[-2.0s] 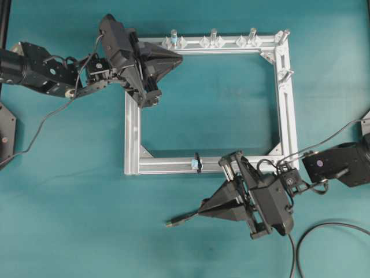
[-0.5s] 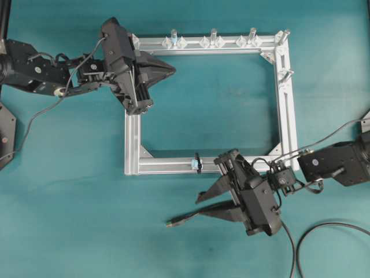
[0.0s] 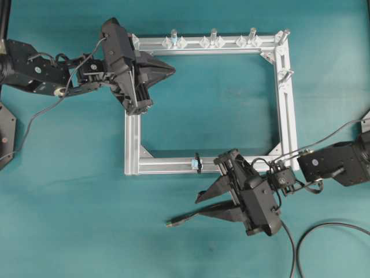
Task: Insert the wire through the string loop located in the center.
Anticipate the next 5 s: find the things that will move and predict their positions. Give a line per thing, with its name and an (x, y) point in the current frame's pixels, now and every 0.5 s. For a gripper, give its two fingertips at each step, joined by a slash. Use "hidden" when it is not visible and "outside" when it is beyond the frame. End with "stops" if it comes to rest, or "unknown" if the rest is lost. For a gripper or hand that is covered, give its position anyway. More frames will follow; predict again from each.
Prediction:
black wire with USB plug: (281, 222) (281, 222) (281, 222) (281, 222) (281, 222) (282, 222) (287, 221) (288, 222) (292, 220) (304, 216) (308, 213)
robot's left gripper: (173, 69)/(174, 72) (172, 70)/(173, 73) (171, 73)/(172, 76) (171, 80)/(172, 83) (171, 80)/(172, 84) (171, 80)/(172, 84) (168, 80)/(169, 83) stops
robot's right gripper: (203, 220)/(196, 203) (204, 221)/(197, 204) (198, 227)/(191, 211) (200, 226)/(193, 211) (201, 220)/(199, 216) (201, 219)/(199, 215) (205, 217)/(203, 213) (205, 216)/(202, 212) (211, 213)/(209, 209) (232, 188)/(231, 183) (249, 159)/(248, 154)

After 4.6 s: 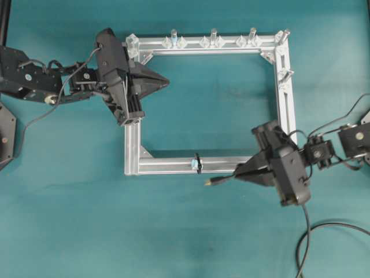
black wire with USB plug: (306, 215) (308, 212) (310, 209) (305, 208) (297, 210) (288, 212) (283, 212) stops
robot's left gripper: (166, 81)/(167, 84) (166, 81)/(167, 84) (166, 81)/(167, 84) (166, 81)/(167, 84) (166, 81)/(167, 84) (166, 81)/(167, 84) (166, 81)/(167, 84) (166, 81)/(167, 84) (169, 93)/(170, 97) (172, 120)/(172, 151) (176, 141)/(173, 173)
robot's right gripper: (237, 181)/(235, 176) (250, 158)/(248, 153) (250, 157)/(249, 152) (249, 157)/(248, 152) (239, 159)/(238, 154) (216, 162)/(215, 157) (200, 164)/(199, 159) stops

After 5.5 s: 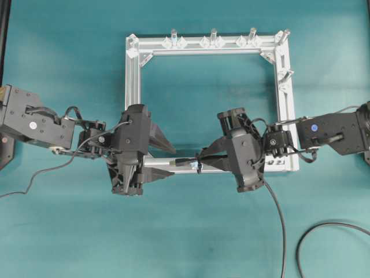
black wire with USB plug: (280, 211) (280, 211) (280, 211) (280, 211) (280, 211) (281, 211) (274, 211) (264, 210) (251, 209) (237, 209) (229, 209)
robot's left gripper: (175, 147)/(172, 179) (187, 151)/(184, 182) (187, 159)/(186, 177) (188, 161)/(187, 171) (188, 161)/(187, 171) (189, 160)/(189, 171) (189, 161)/(188, 171) (187, 160)/(186, 171) (158, 155)/(157, 166) (138, 153)/(137, 164) (123, 152)/(122, 163)
robot's right gripper: (200, 163)/(199, 159) (200, 164)/(199, 159) (200, 164)/(199, 159) (200, 164)/(199, 159) (202, 164)/(201, 159) (207, 165)/(206, 160) (211, 174)/(206, 150) (215, 173)/(209, 147) (227, 170)/(222, 144) stops

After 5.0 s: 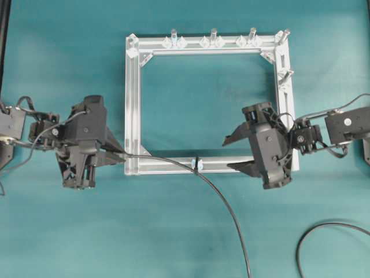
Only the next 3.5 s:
robot's left gripper: (123, 152)/(122, 163) (119, 162)/(118, 172) (114, 162)/(113, 172) (116, 154)/(114, 182) (123, 143)/(121, 172) (124, 130)/(122, 160) (120, 122)/(118, 153) (118, 120)/(116, 150)
robot's right gripper: (228, 170)/(222, 145) (227, 170)/(222, 145) (227, 171)/(222, 145) (227, 171)/(222, 145) (227, 169)/(221, 142) (235, 164)/(229, 137) (242, 163)/(237, 135) (242, 157)/(237, 128)

